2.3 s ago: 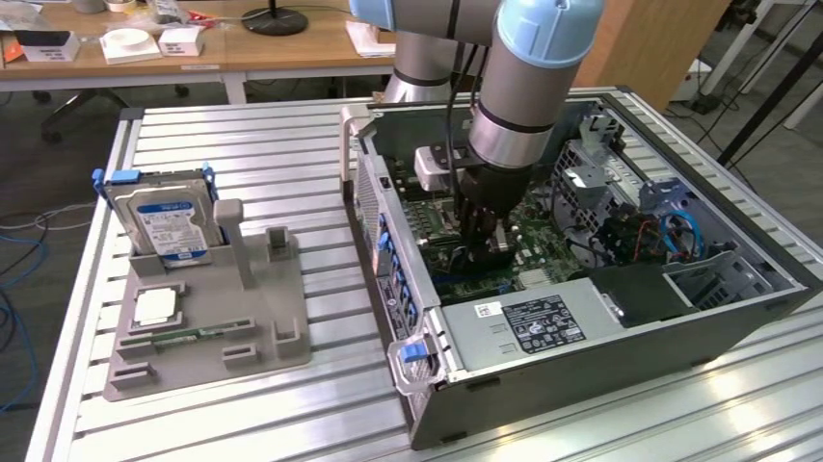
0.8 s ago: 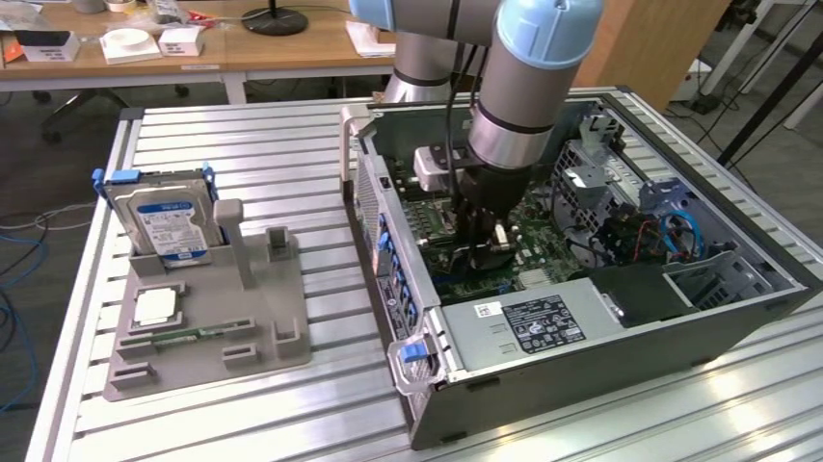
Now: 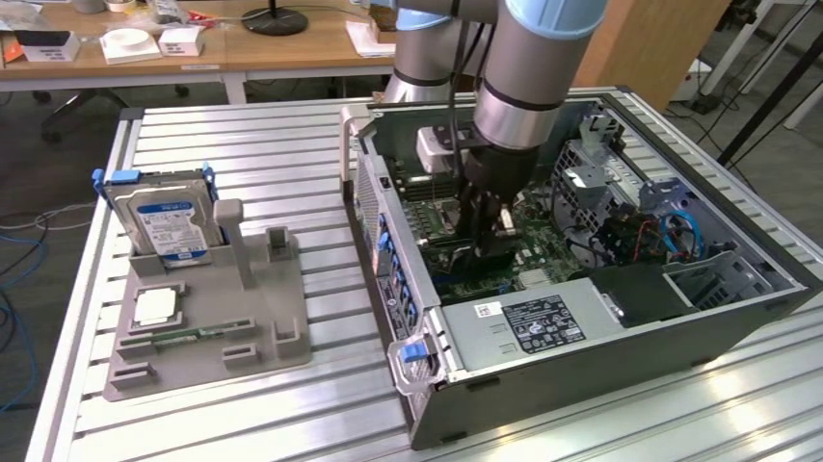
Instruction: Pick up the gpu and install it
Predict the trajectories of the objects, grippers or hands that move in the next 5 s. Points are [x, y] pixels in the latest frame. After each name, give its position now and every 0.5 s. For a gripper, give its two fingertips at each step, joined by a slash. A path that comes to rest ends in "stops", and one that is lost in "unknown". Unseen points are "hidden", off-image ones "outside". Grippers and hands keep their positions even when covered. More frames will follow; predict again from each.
gripper: [462, 239]/[473, 263] [464, 233]/[475, 257] [465, 235]/[474, 256] [467, 242]/[470, 249] [469, 245]/[469, 246] [469, 245]/[469, 246] [464, 249]/[464, 250] [461, 251]/[461, 251] [462, 244]/[463, 245] [459, 241]/[459, 241] [445, 243]/[445, 243]

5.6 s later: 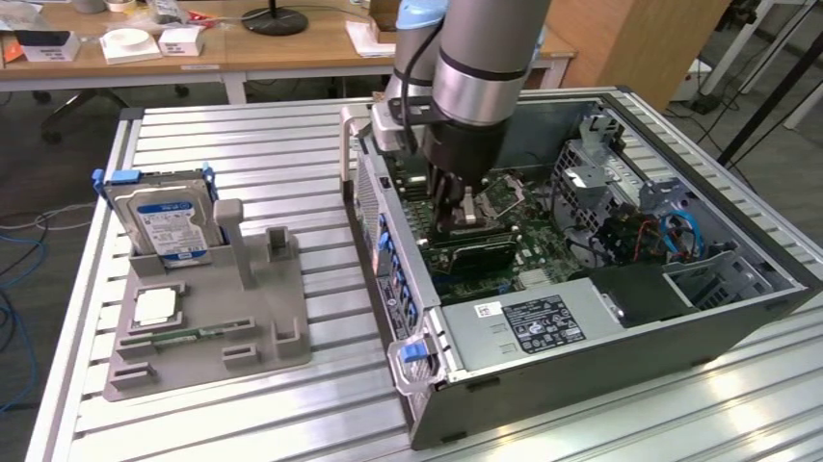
gripper: [437, 240]/[437, 240] [431, 238]/[431, 238] [425, 239]/[425, 239] [422, 239]/[422, 240] [418, 240]/[418, 240] [415, 240]/[415, 241] stops

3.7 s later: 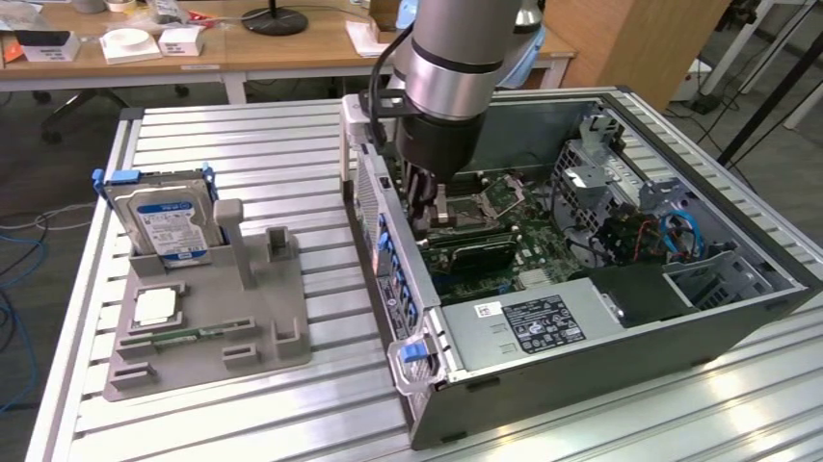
gripper: [411, 239]/[412, 240] [412, 237]/[412, 238] [412, 236]/[412, 237] [411, 238]/[411, 238] [410, 240]/[410, 240] [411, 237]/[411, 238] [425, 235]/[425, 236] [441, 236]/[441, 236] [454, 238]/[454, 238] [468, 239]/[468, 239] [476, 240]/[476, 240]

